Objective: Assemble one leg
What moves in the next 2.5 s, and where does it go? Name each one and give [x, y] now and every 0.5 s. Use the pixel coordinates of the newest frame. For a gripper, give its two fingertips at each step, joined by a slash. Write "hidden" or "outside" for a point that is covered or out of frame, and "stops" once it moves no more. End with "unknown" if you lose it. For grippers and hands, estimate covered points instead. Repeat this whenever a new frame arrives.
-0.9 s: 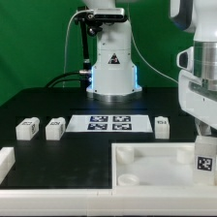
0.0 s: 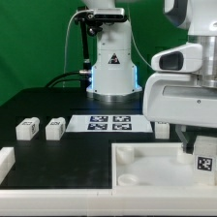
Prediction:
robot gripper: [187, 152]/[215, 156] [190, 152]/[215, 159] [196, 153]/[210, 160] [203, 154]/[201, 162] outside outside

